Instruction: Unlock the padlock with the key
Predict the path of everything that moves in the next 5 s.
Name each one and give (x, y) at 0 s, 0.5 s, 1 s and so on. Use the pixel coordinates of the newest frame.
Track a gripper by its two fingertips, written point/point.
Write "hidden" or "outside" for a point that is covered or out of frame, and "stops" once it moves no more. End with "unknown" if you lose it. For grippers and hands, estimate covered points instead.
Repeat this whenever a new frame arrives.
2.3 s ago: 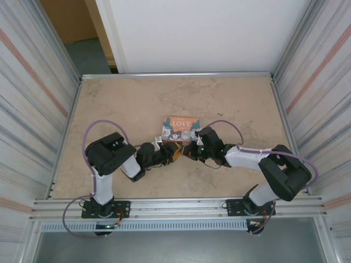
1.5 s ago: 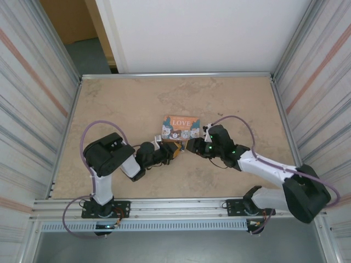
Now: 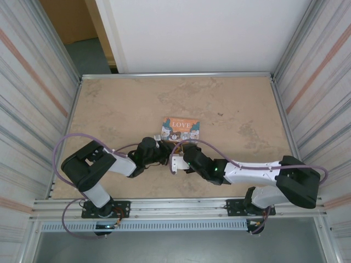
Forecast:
small blue padlock: (179, 147) (179, 147) (179, 147) (179, 147) (180, 146) (180, 145) (181, 145) (185, 142) (188, 142) (191, 142) (191, 143)
small silver key: (181, 152) hidden hidden hidden hidden (182, 149) (183, 148) (187, 145) (190, 146) (193, 147) (192, 148)
robot's left gripper: (179, 149)/(180, 149) (180, 149)/(180, 149) (179, 150)/(180, 149) (179, 150)/(179, 149) (179, 148)/(180, 148) (179, 148)/(179, 147) (180, 148)/(180, 147) (180, 151)/(182, 147) (170, 148)/(175, 141) (149, 144)/(158, 139) (142, 147)/(153, 142)
robot's right gripper: (183, 157)/(183, 147) (182, 155)/(183, 148) (182, 153)/(182, 151) (182, 152)/(182, 151) (182, 150)/(182, 150) (182, 150)/(182, 150) (183, 150)/(183, 150) (185, 148)/(185, 148) (194, 145)/(194, 145) (193, 148)/(193, 148) (193, 148)/(193, 149)

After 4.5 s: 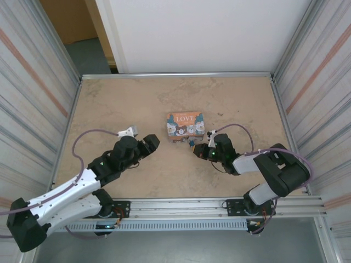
robot's left gripper: (149, 144)/(158, 139) (142, 147)/(153, 142) (132, 144)/(145, 137) (136, 138)/(148, 131) (153, 127)/(163, 122) (161, 131)/(171, 126) (168, 133)/(174, 130) (172, 136)/(177, 134) (171, 138)/(177, 136) (172, 122)/(177, 120) (179, 116)/(182, 114)
robot's right gripper: (193, 148)/(193, 148) (193, 148)/(193, 149) (197, 147)/(204, 151) (203, 140)/(216, 145) (198, 138)/(210, 142) (190, 135)/(202, 139) (188, 133)/(200, 136) (189, 130)/(202, 132) (190, 128)/(203, 130) (194, 134)/(205, 136) (194, 137)/(201, 141)

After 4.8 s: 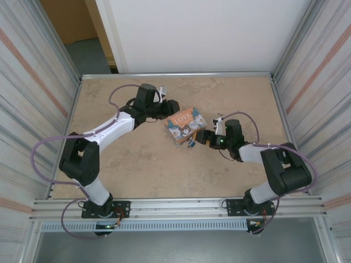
small blue padlock: (192, 143) (192, 143) (192, 143) (191, 143) (191, 143) (189, 141) (187, 138) (188, 136) (189, 135) (193, 134) (199, 133)
small silver key: (190, 147) (190, 147) (189, 147) (189, 147) (188, 146) (186, 144) (184, 142) (185, 140) (186, 138) (191, 138) (195, 137)
robot's left gripper: (176, 111)/(181, 109) (180, 120)/(184, 118) (180, 122)/(183, 121) (180, 123)/(183, 121) (179, 123)/(183, 122) (179, 124)/(183, 122) (179, 124)/(183, 123) (179, 124)/(183, 123) (180, 123)/(183, 122) (180, 123)/(183, 121) (173, 117)/(178, 115)
robot's right gripper: (194, 136)/(201, 139) (191, 135)/(198, 137) (190, 137)/(196, 139) (191, 139)/(194, 140) (191, 139)/(194, 140) (190, 137)/(192, 138) (188, 135)/(188, 135) (190, 133)/(190, 133) (191, 132)/(191, 132) (197, 131)/(197, 131) (201, 130)/(201, 130)

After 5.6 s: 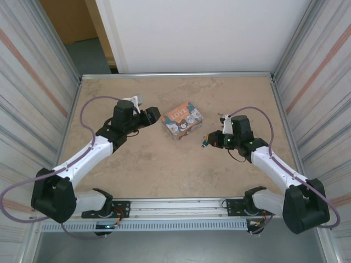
small blue padlock: (206, 142) (206, 160) (202, 166) (198, 170) (196, 171) stops
small silver key: (203, 146) (204, 165) (202, 172) (198, 176) stops
robot's left gripper: (151, 115)/(159, 112) (140, 115)/(150, 111) (140, 116)/(149, 112) (140, 116)/(149, 112) (140, 116)/(149, 112) (139, 116)/(149, 112) (139, 117)/(148, 113) (139, 117)/(148, 113) (138, 116)/(148, 112) (136, 116)/(147, 111) (132, 118)/(143, 113)
robot's right gripper: (207, 138)/(207, 138) (206, 157)/(206, 157) (201, 167)/(201, 167) (196, 168)/(196, 168) (195, 167)/(195, 167) (194, 167)/(194, 167) (193, 166)/(194, 166) (193, 166)/(196, 166) (195, 165)/(199, 164) (198, 157)/(205, 156) (207, 143)/(218, 144)

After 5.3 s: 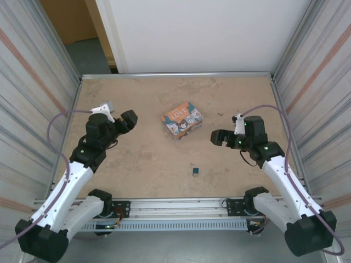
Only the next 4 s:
robot's left gripper: (123, 118)/(134, 113) (100, 126)/(115, 118) (89, 132)/(109, 125) (92, 132)/(113, 127) (92, 130)/(112, 126) (94, 130)/(114, 126) (100, 126)/(119, 124) (105, 123)/(124, 123) (107, 126)/(126, 127)
robot's right gripper: (212, 135)/(228, 137) (232, 125)/(249, 128) (245, 127)/(264, 133) (246, 126)/(264, 133) (239, 125)/(257, 128) (235, 119)/(252, 121) stops

